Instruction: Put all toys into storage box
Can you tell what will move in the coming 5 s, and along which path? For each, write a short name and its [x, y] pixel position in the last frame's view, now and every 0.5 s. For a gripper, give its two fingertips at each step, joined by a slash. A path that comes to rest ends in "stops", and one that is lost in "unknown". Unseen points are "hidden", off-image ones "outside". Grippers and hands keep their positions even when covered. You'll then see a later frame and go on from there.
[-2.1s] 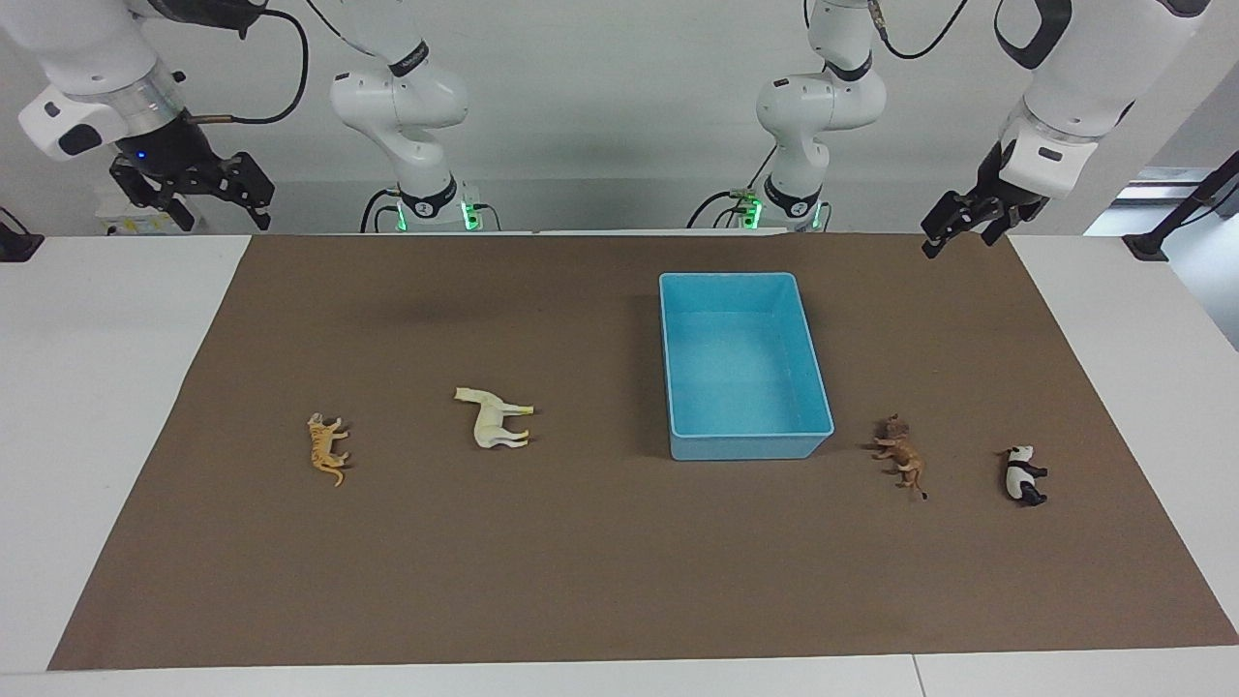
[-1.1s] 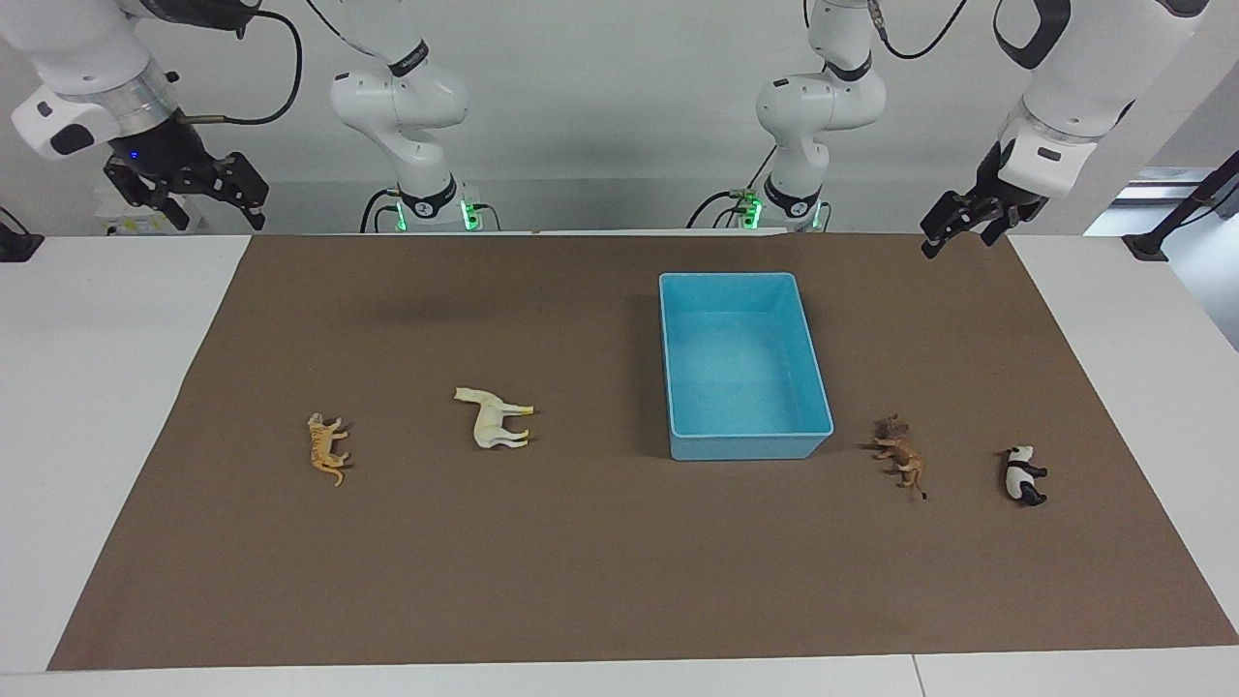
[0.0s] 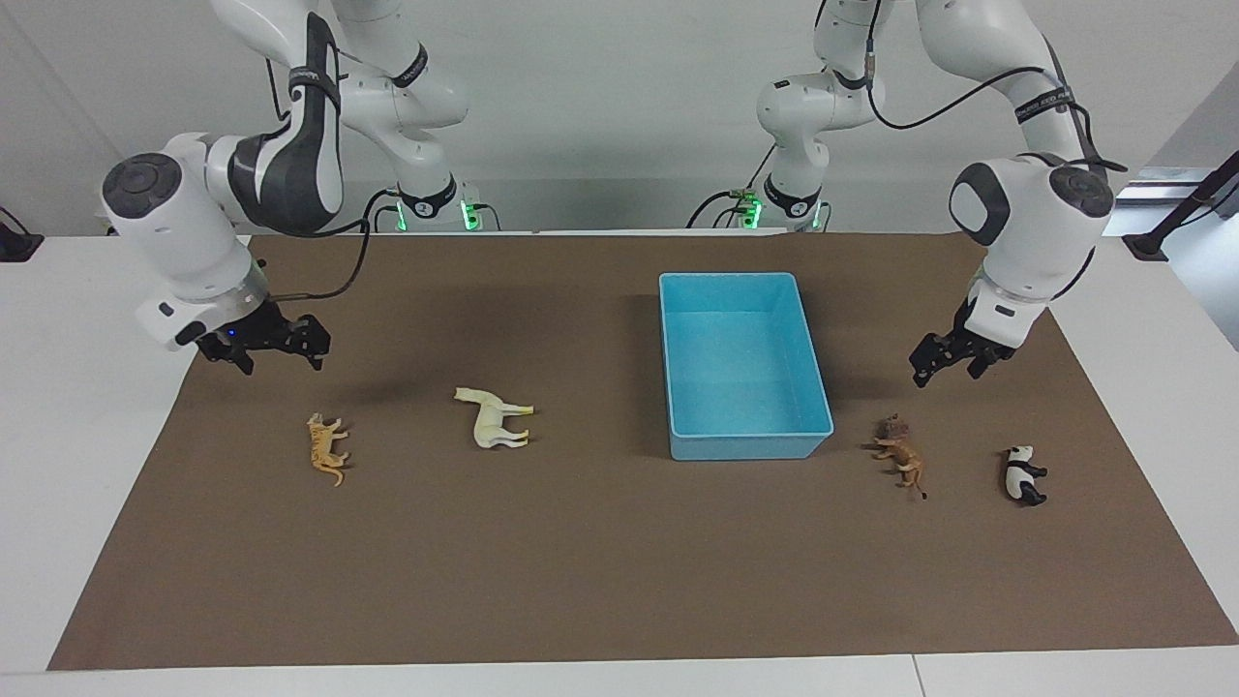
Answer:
orange toy tiger: [327, 445] [327, 445] [327, 445] [327, 445] [323, 448] [335, 438] [380, 408] [446, 373] [580, 333] [712, 326] [730, 356]
robot's left gripper: [927, 380]/[977, 370] [919, 430]/[962, 408] [937, 453]/[973, 422] [916, 464]/[943, 428] [898, 456]/[940, 429] [896, 450]/[945, 428] [887, 458]/[937, 441] [875, 462]/[924, 446] [869, 459]/[916, 444] [881, 459]/[913, 449] [888, 461]/[920, 450]
robot's right gripper: [250, 368]/[315, 365] [282, 420]/[342, 405] [294, 438]/[351, 424] [296, 444]/[352, 430] [300, 443]/[340, 434] [301, 442]/[336, 436] [331, 424]/[369, 420] [473, 337]/[514, 340] [642, 307]/[680, 310] [739, 333]/[770, 340] [726, 335]/[766, 353]

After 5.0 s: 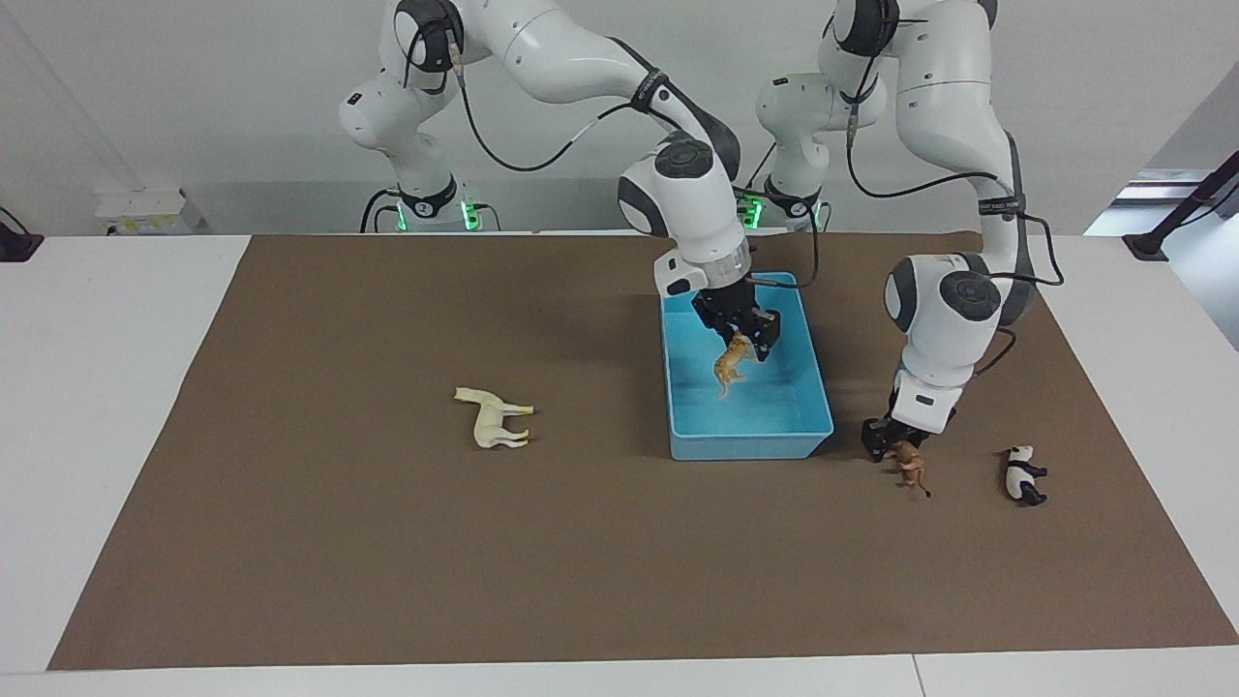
orange toy tiger: [732, 358] [730, 391] [728, 393] [741, 407] stops
brown toy lion: [902, 453] [908, 408] [736, 326] [718, 352] [728, 343] stops
black and white toy panda: [1024, 474] [1024, 474] [1024, 474] [1024, 474] [1024, 474] [1024, 474] [1024, 474] [1024, 474] [1028, 474] [1005, 420] [842, 376]
robot's left gripper: [890, 460]/[923, 450] [872, 403]/[909, 391] [706, 334]/[742, 324] [752, 344]/[805, 328] [990, 378]/[1046, 366] [1026, 467]/[1085, 464] [1014, 482]/[1075, 484] [1000, 485]/[1044, 488] [1024, 481]/[1049, 481] [989, 430]/[1014, 426] [798, 373]/[822, 365]
robot's right gripper: [723, 333]/[764, 352] [630, 330]/[679, 354] [472, 374]/[529, 386] [445, 397]/[498, 402] [453, 404]/[505, 406] [453, 408]/[505, 410] [452, 413]/[505, 417] [451, 416]/[503, 425] [448, 423]/[498, 433] [461, 433]/[490, 439] [462, 428]/[488, 434]

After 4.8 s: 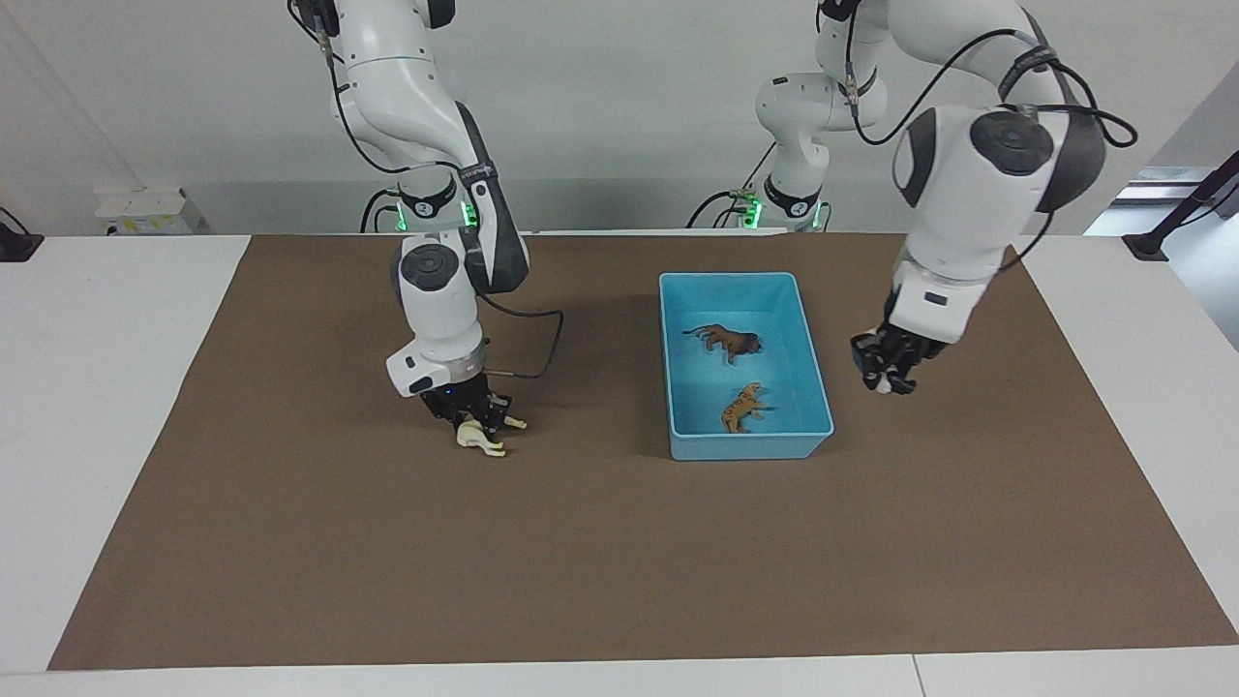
cream toy horse: [482, 426] [472, 407] [465, 388] [604, 349] [675, 340] [763, 362] [772, 399] stops
black and white toy panda: [889, 372] [786, 382] [740, 374] [751, 365] stops
robot's left gripper: [888, 388]/[913, 381] [759, 368]/[784, 361] [756, 362]/[809, 346] [893, 373]/[950, 359] [941, 309]/[1003, 297] [920, 278]/[982, 269] stops
robot's right gripper: [462, 434]/[488, 439] [452, 415]/[480, 422] [445, 389]/[475, 397] [565, 348]/[593, 360] [728, 335]/[747, 348] [757, 360]/[777, 382] [694, 357]/[723, 390] [524, 362]/[577, 386] [371, 387]/[439, 389] [256, 380]/[329, 374] [227, 345]/[299, 342]

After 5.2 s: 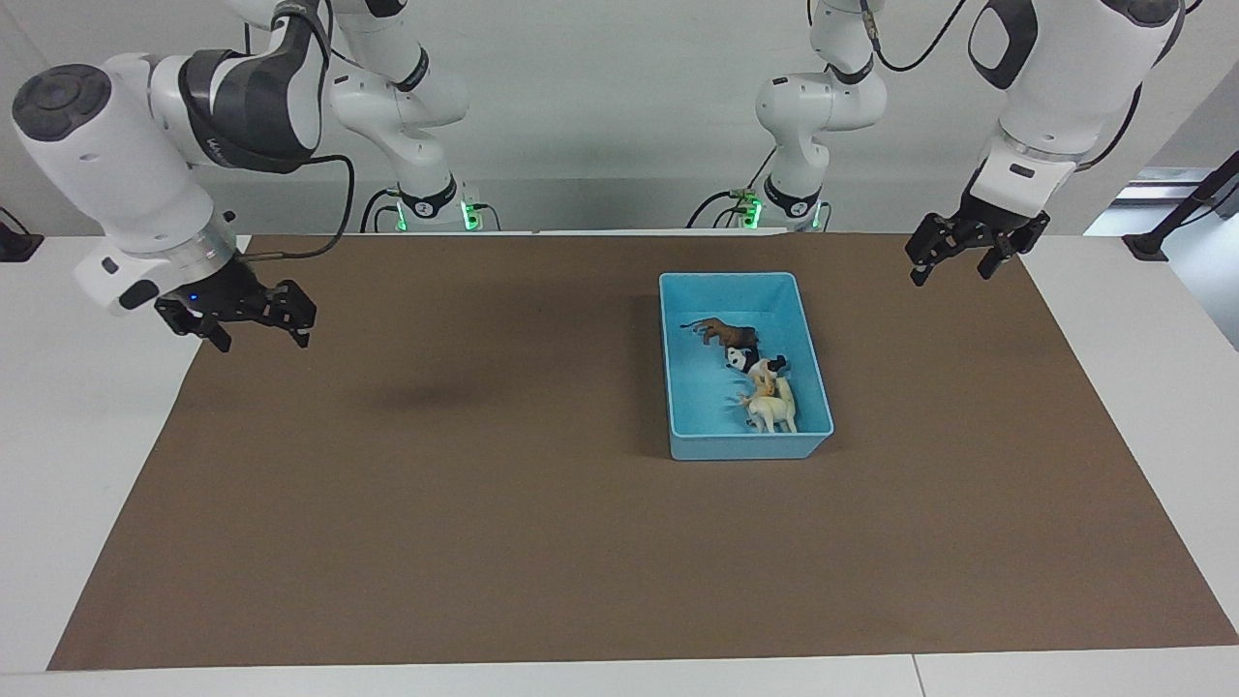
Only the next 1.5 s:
robot's right gripper: [196, 336]/[269, 335] [169, 224]/[242, 222] [194, 249]/[265, 251] [188, 229]/[259, 231]

